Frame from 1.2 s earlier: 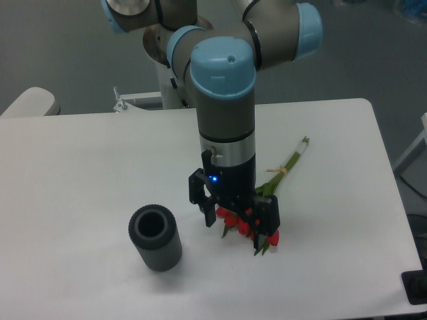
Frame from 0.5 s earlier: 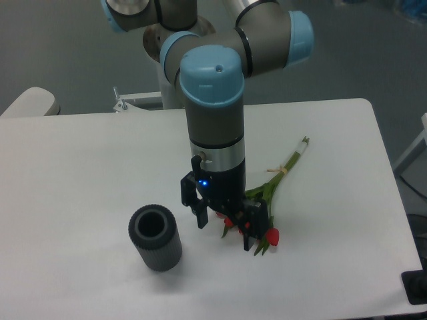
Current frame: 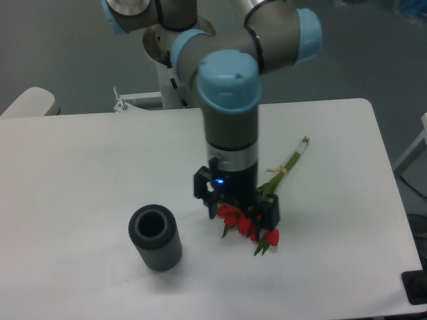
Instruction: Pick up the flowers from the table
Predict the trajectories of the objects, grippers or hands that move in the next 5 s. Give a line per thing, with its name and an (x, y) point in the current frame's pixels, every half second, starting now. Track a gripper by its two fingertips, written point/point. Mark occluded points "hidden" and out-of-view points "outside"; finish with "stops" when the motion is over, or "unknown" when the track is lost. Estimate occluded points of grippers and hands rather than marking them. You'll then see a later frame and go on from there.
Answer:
gripper: (254, 235)/(212, 216) (314, 210)/(274, 193) (315, 190)/(280, 172) (298, 187)/(265, 171) (288, 189)/(257, 173) (274, 198)/(246, 181) (275, 199)/(247, 182) (277, 199)/(248, 182) (276, 200)/(248, 183) stops

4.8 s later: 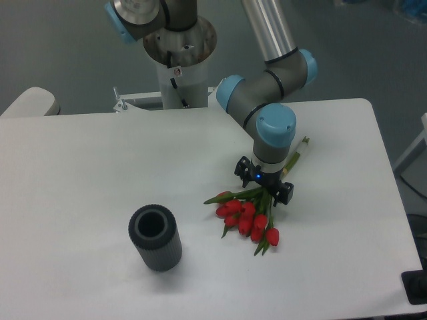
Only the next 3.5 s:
red tulip bouquet: (256, 206) (255, 206) (254, 207) (260, 209) (258, 224) (243, 224) (239, 202) (255, 183)
gripper: (275, 202)/(247, 185) (269, 201)/(253, 191) (267, 201)/(257, 195) (274, 202)/(264, 196) (281, 221)/(268, 215) (253, 232)/(238, 225) (252, 211)/(237, 202) (257, 202)/(241, 193)

